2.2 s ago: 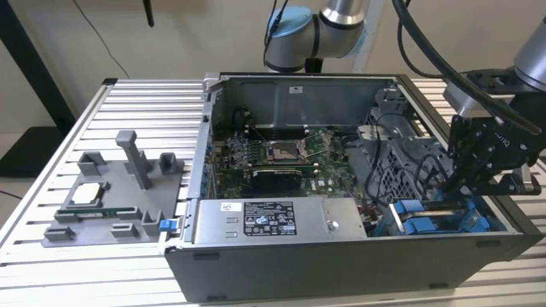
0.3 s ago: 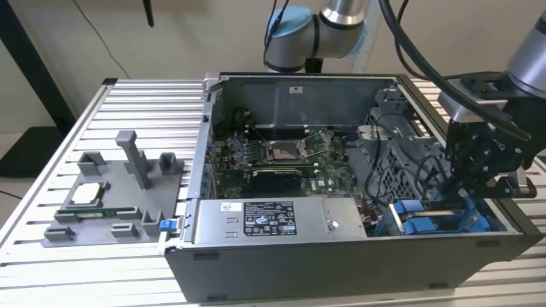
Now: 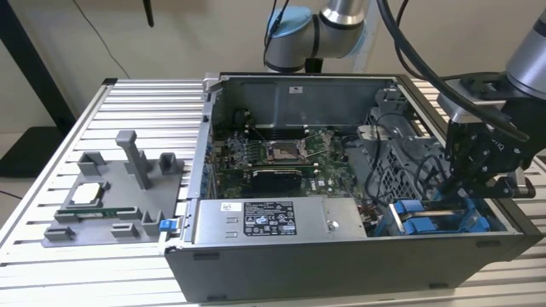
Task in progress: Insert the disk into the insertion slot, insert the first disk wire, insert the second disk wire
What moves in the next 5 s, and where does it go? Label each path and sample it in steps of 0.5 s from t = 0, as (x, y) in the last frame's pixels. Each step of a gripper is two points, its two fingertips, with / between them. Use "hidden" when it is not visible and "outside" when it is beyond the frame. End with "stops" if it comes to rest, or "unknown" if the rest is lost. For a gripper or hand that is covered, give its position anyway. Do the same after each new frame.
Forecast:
gripper: (450, 196)/(450, 196) (450, 196)/(450, 196) (449, 197)/(449, 197) (448, 198)/(448, 198) (447, 200)/(447, 200) (447, 200)/(447, 200) (448, 199)/(448, 199) (448, 198)/(448, 198) (439, 168)/(471, 218) (442, 164)/(475, 215) (444, 160)/(478, 211)

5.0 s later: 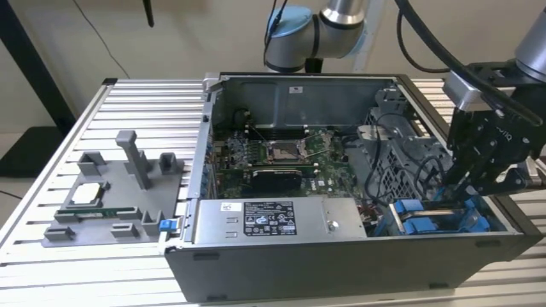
gripper: (444, 160)/(478, 211) (441, 156)/(474, 205) (441, 148)/(474, 196) (448, 138)/(483, 186) (456, 137)/(492, 184) (468, 136)/(507, 184) (475, 140)/(514, 188) (476, 146)/(514, 195) (473, 150)/(510, 200) (469, 147)/(502, 198) (473, 172)/(473, 172)

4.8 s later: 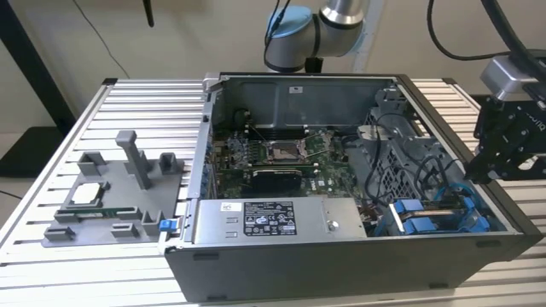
black disk cable with connector: (446, 170) (444, 167) (443, 165) (443, 165) (442, 163) (441, 162) (438, 161) (435, 161) (432, 160) (429, 160) (426, 160)
gripper: (475, 174)/(475, 174) (470, 167)/(470, 167) (468, 162)/(468, 162) (467, 161)/(467, 161) (467, 159)/(467, 159) (463, 157)/(463, 157) (460, 154)/(460, 154) (455, 154)/(455, 154) (450, 154)/(450, 154) (444, 154)/(444, 154) (444, 150)/(444, 150)

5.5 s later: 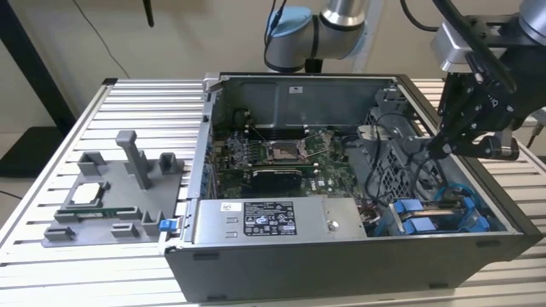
black disk cable with connector: (423, 159) (420, 161) (418, 162) (418, 162) (418, 163) (420, 167) (421, 171) (422, 174) stops
gripper: (435, 152)/(435, 152) (427, 154)/(427, 154) (426, 155)/(426, 155) (426, 155)/(426, 155) (428, 159)/(428, 159) (431, 166)/(431, 166) (434, 174)/(434, 174) (436, 177)/(436, 177) stops

